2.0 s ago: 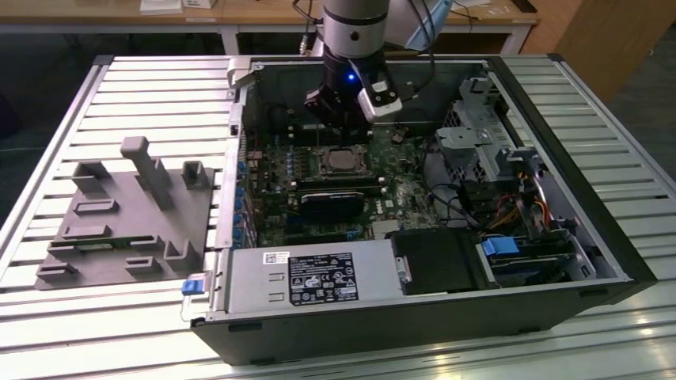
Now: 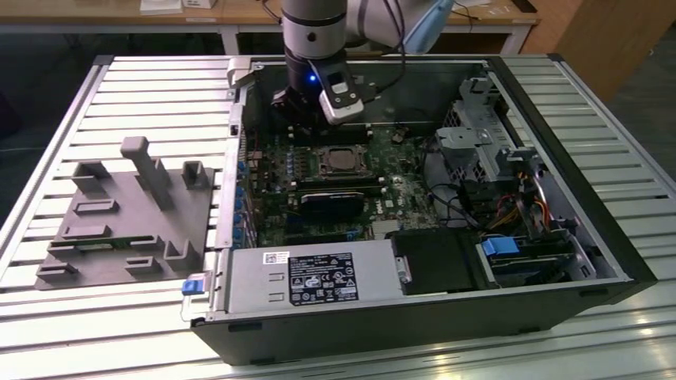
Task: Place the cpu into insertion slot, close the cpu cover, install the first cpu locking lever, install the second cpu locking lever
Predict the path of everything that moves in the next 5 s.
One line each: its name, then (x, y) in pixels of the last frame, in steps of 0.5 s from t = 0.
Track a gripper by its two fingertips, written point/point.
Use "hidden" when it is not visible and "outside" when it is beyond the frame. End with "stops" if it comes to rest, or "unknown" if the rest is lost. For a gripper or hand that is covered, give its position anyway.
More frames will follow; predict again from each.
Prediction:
metal cpu locking lever: (309, 139) (312, 139) (314, 138) (316, 137) (318, 136) (322, 137) (326, 138) (331, 138) stops
gripper: (318, 143)/(318, 143) (314, 138)/(313, 138) (311, 131)/(311, 130) (310, 124)/(310, 124) (310, 123)/(310, 123) (315, 123)/(315, 123) (326, 122)/(326, 122) (337, 122)/(337, 122) (342, 122)/(342, 122) stops

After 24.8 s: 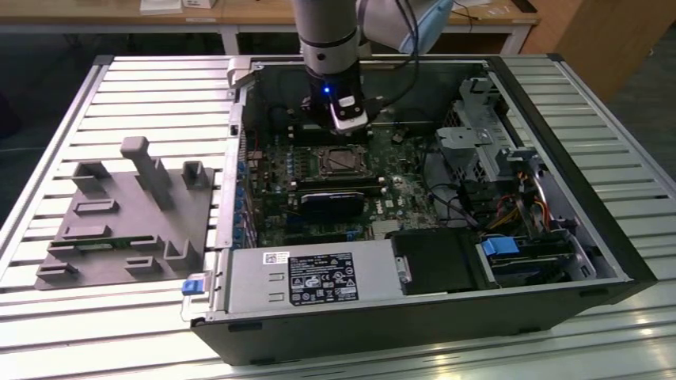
gripper: (345, 142)/(345, 142) (346, 146)/(345, 146) (346, 150)/(345, 150) (345, 153)/(345, 153) (344, 156)/(343, 156) (344, 157)/(343, 156) (344, 154)/(344, 154) (344, 148)/(344, 148) stops

